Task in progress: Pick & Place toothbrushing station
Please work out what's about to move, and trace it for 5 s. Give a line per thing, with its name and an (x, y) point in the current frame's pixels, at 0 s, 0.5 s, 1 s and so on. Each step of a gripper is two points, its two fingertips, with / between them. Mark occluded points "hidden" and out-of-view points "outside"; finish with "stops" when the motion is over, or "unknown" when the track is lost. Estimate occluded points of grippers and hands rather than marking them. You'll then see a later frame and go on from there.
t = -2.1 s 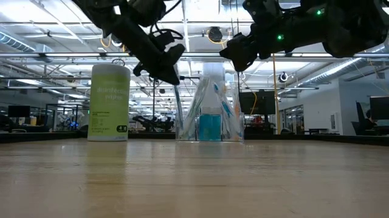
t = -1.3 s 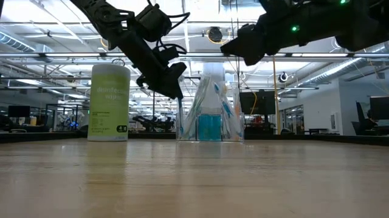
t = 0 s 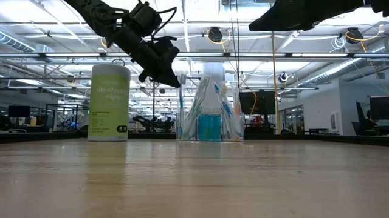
wrapped purple toothbrush: hidden hidden hidden hidden hidden hidden hidden hidden hidden (384, 145) (361, 143)
robot's left gripper: (180, 86)/(180, 86) (175, 91)/(176, 91) (174, 92)/(177, 91) (173, 74)/(177, 70) (177, 64)/(182, 60) (184, 49)/(189, 46) stops
robot's right gripper: (250, 28)/(257, 28) (248, 31)/(255, 31) (244, 38)/(250, 41) (272, 32)/(274, 44) (280, 34)/(283, 50) outside outside outside outside outside (361, 144)/(361, 144)

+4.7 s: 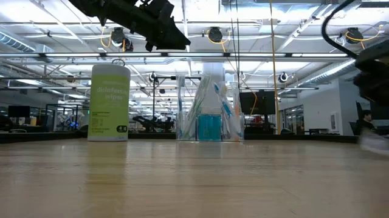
wrapped purple toothbrush: (384, 145) (340, 142) (263, 107) (251, 107) (240, 107) stops
robot's left gripper: (186, 47)/(190, 43) (185, 49)/(189, 45) (184, 54)/(188, 50) (187, 49)/(190, 45) (187, 49)/(190, 45) (185, 53)/(188, 49) (185, 54)/(188, 49) (154, 38)/(155, 35) (116, 7)/(116, 7) (98, 22)/(97, 22) (93, 31)/(92, 30)
robot's right gripper: outside (328, 139)/(328, 139) (249, 96)/(249, 96) (234, 56)/(234, 56) (231, 83)/(231, 83) (241, 101)/(241, 101) (242, 95)/(243, 95) (254, 59)/(255, 60) (290, 23)/(289, 23) (307, 23)/(307, 23) (301, 46)/(301, 46)

